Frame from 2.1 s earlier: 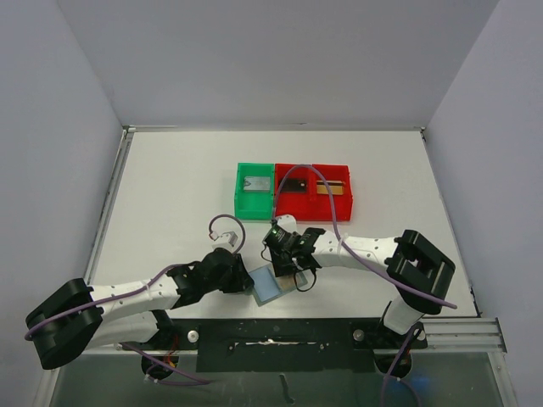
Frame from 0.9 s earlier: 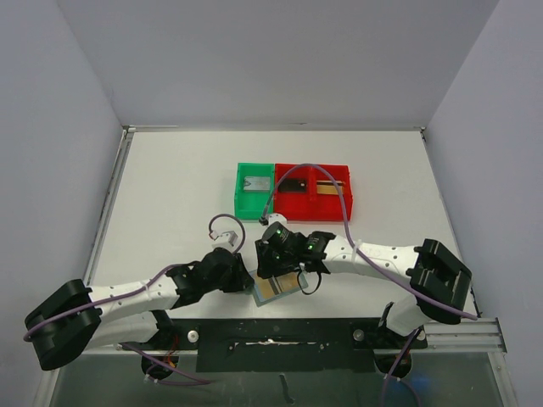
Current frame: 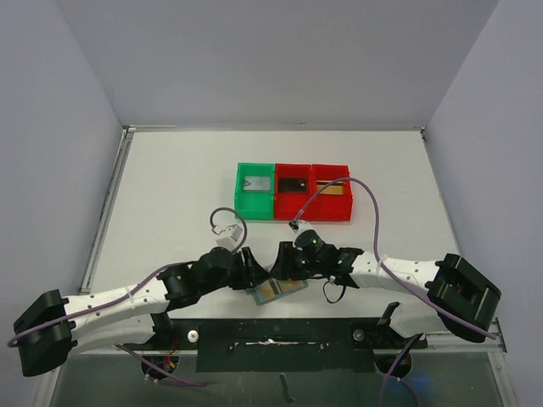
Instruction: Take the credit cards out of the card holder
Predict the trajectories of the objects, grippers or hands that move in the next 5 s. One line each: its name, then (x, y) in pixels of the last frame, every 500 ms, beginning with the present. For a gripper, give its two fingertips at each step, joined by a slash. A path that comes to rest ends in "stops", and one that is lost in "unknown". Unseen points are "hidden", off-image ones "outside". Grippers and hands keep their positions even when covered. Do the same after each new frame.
robot's left gripper: (261, 276)/(269, 275) (263, 283)/(270, 283) (262, 285)/(265, 285) stops
robot's right gripper: (271, 274)/(279, 274) (273, 280)/(279, 280) (273, 282)/(277, 282) (280, 283)/(280, 283) (276, 280)/(279, 281) (274, 284)/(275, 284) (276, 281)/(278, 281) (276, 285)/(279, 285) (275, 284)/(278, 284) (284, 279)/(288, 279) (284, 281)/(288, 281)

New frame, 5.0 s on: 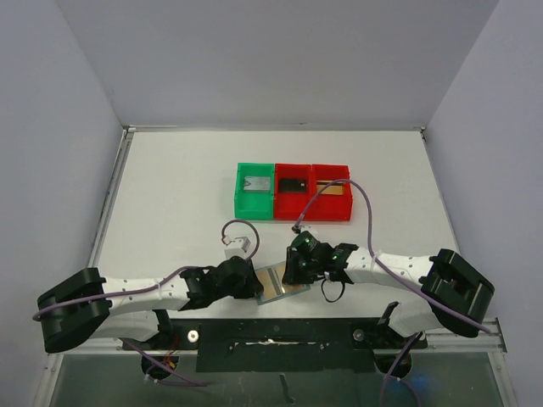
gold card with black stripe: (269, 284) (273, 283) (278, 281) (284, 279) (288, 277) (288, 277) (288, 277) (288, 277) (303, 253) hidden hidden
robot's left gripper: (261, 288)/(263, 288) (267, 287)/(268, 287) (269, 287)/(269, 287) (270, 286)/(270, 286) (264, 284)/(274, 283) (276, 283)/(277, 283) (278, 283)/(278, 283) (278, 283)/(278, 283) (272, 285)/(274, 285) (245, 268)/(260, 268) (232, 264)/(248, 262)
robot's right gripper: (284, 281)/(288, 281) (280, 281)/(285, 281) (287, 281)/(287, 281) (295, 278)/(295, 278) (297, 278)/(297, 278) (296, 278)/(296, 278) (292, 278)/(294, 278) (289, 276)/(289, 276) (304, 258)/(304, 258) (335, 222)/(335, 222) (345, 197)/(345, 197)

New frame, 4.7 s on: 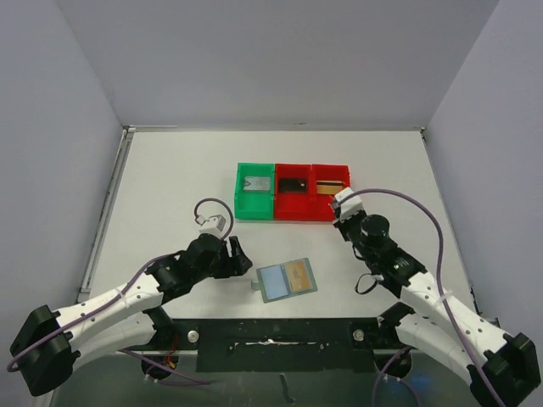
robot's left gripper: (235, 265)/(251, 263) (232, 266)/(248, 264) (227, 270)/(244, 268) (225, 268)/(242, 267) (223, 268)/(241, 267) (223, 269)/(241, 267) (237, 261)/(252, 259) (266, 263)/(281, 262) (275, 263)/(285, 261) (275, 268)/(285, 266) (280, 273)/(287, 271)
robot's right gripper: (340, 210)/(340, 210) (336, 192)/(336, 192) (331, 189)/(331, 189) (331, 185)/(331, 185) (330, 187)/(330, 183) (331, 189)/(332, 182) (334, 170)/(350, 152) (332, 198)/(356, 198) (302, 256)/(313, 258) (298, 273)/(304, 274) (299, 271)/(304, 272)

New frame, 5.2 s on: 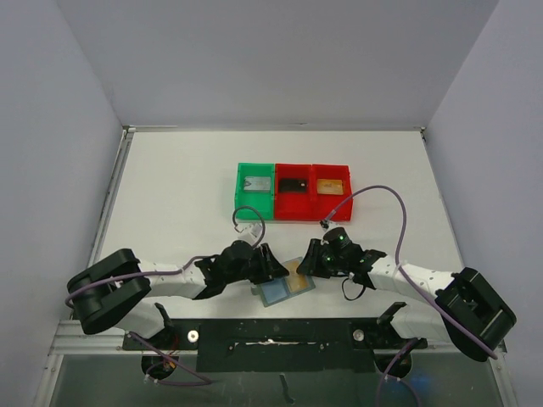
folding card holder: (285, 282) (284, 282) (285, 284) (285, 284) (282, 284) (280, 284) stops
gold credit card: (295, 276) (294, 276) (294, 277) (294, 277) (292, 279) (290, 280) (287, 282) stops
robot's left gripper: (283, 274)/(288, 273) (285, 280)/(289, 279) (288, 282)/(289, 282) (287, 283)/(289, 282) (283, 282)/(286, 282) (282, 283)/(282, 283) (278, 282)/(278, 282) (273, 282)/(277, 282) (278, 283)/(281, 282) (278, 284)/(278, 284) (275, 285)/(275, 285)
robot's right gripper: (298, 271)/(303, 272) (297, 271)/(302, 272) (299, 272)/(302, 273) (300, 273)/(301, 273) (297, 276)/(298, 276) (297, 277)/(297, 277) (295, 280)/(296, 280) stops

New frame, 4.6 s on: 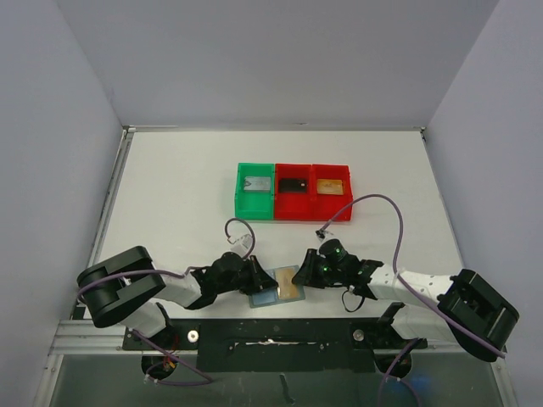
robot's left gripper: (278, 284)/(278, 284) (274, 285)/(274, 285) (271, 287)/(271, 287) (270, 287)/(271, 286) (272, 284)/(276, 283) (272, 284)/(275, 283) (273, 284)/(273, 284) (272, 286)/(272, 286) (271, 286)/(275, 285) (270, 287)/(275, 285) (265, 286)/(272, 283)
robot's right gripper: (293, 281)/(296, 282) (295, 282)/(297, 282) (294, 279)/(297, 279) (283, 283)/(288, 284) stops

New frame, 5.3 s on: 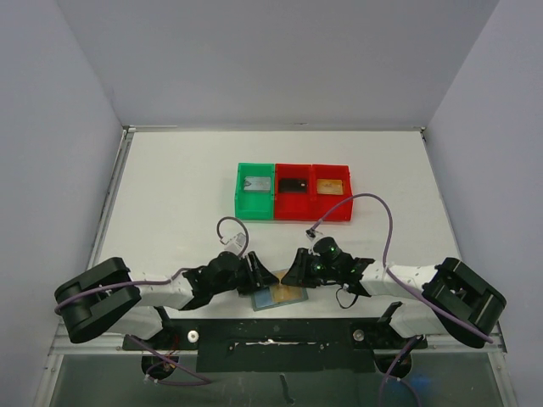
folding card holder: (279, 288) (279, 288) (278, 289) (277, 289) (277, 289) (275, 290) (273, 291) (263, 285) (261, 282) stops
gold credit card: (283, 287) (284, 287) (283, 287) (283, 287) (281, 287) (277, 289) (274, 288) (265, 282) (260, 281) (252, 279) (247, 274)
robot's left gripper: (271, 285)/(278, 282) (272, 285)/(280, 282) (270, 286)/(278, 283) (269, 287)/(276, 284) (271, 288)/(277, 284) (272, 289)/(274, 287) (269, 288)/(269, 288) (259, 281)/(259, 281) (256, 278)/(256, 278) (250, 276)/(250, 276) (245, 271)/(245, 271)
robot's right gripper: (282, 282)/(286, 283) (283, 282)/(287, 283) (293, 286)/(300, 286) (291, 280)/(296, 281) (290, 285)/(294, 285) (287, 285)/(292, 285) (286, 284)/(291, 284) (273, 277)/(279, 277) (266, 272)/(270, 272) (263, 270)/(272, 269) (265, 253)/(282, 253)

